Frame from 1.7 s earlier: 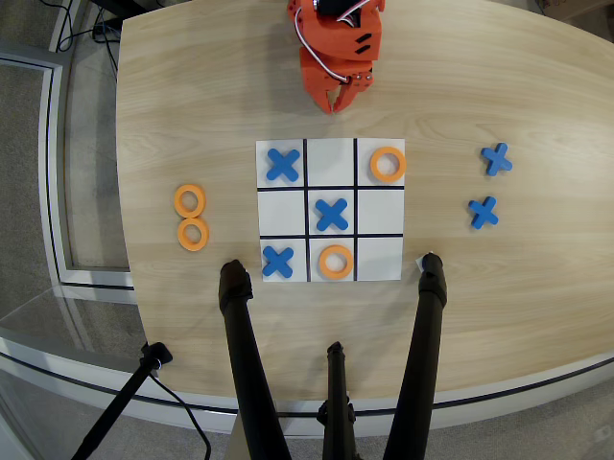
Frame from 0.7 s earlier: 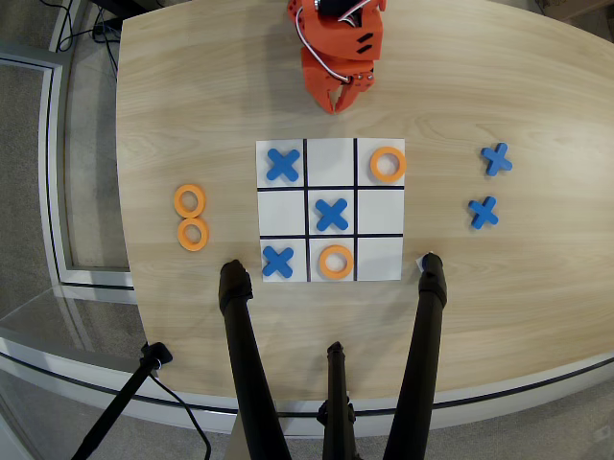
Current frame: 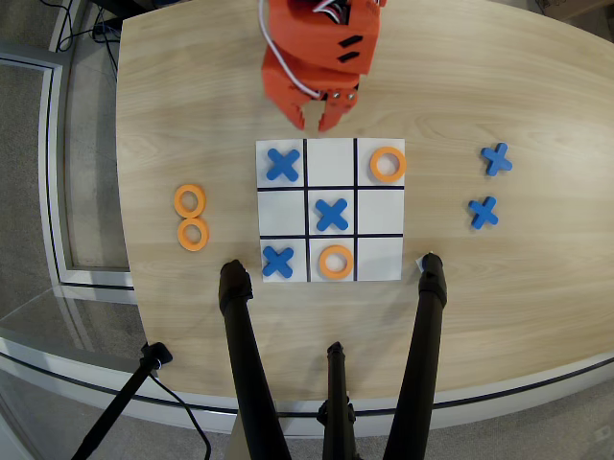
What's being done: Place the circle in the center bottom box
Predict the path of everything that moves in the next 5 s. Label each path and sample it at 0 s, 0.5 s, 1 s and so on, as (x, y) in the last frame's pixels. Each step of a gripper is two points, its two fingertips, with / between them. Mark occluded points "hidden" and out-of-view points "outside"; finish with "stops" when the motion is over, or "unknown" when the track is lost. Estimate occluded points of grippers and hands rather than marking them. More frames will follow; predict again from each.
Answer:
gripper: (306, 130)/(317, 131) (187, 213)/(196, 219) (161, 206)/(174, 216) (188, 214)/(213, 230) (183, 205)/(215, 226) (186, 197)/(219, 218) (189, 204)/(223, 224) (193, 202)/(226, 221) (191, 192)/(223, 212) (184, 145)/(217, 164) (195, 127)/(222, 143)

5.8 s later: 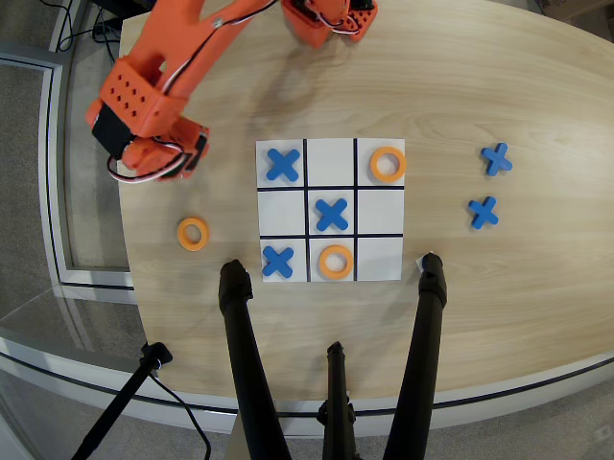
gripper: (198, 141)/(202, 143) (296, 188)/(301, 190) (350, 160)/(354, 161) (345, 158)/(349, 159) (345, 157)/(348, 158) (344, 158)/(348, 159) (339, 160)/(347, 161) (337, 157)/(363, 162) (324, 106)/(351, 106) (324, 113)/(333, 113) (332, 107)/(332, 107)

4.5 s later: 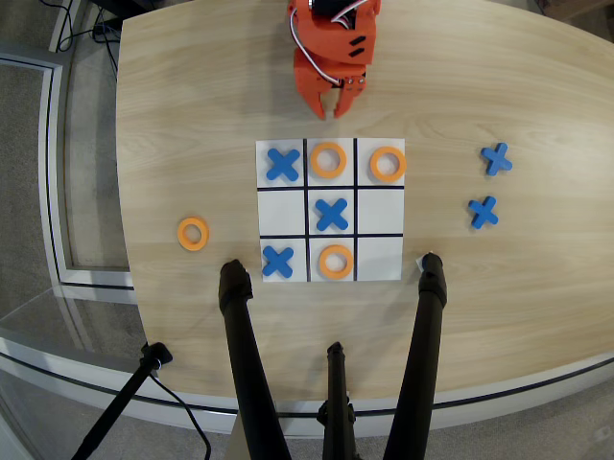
gripper: (324, 113)/(333, 113) (332, 107)/(332, 107) (333, 107)/(333, 107) (333, 107)/(333, 107) (273, 88)/(273, 88) (245, 19)/(245, 19) stops

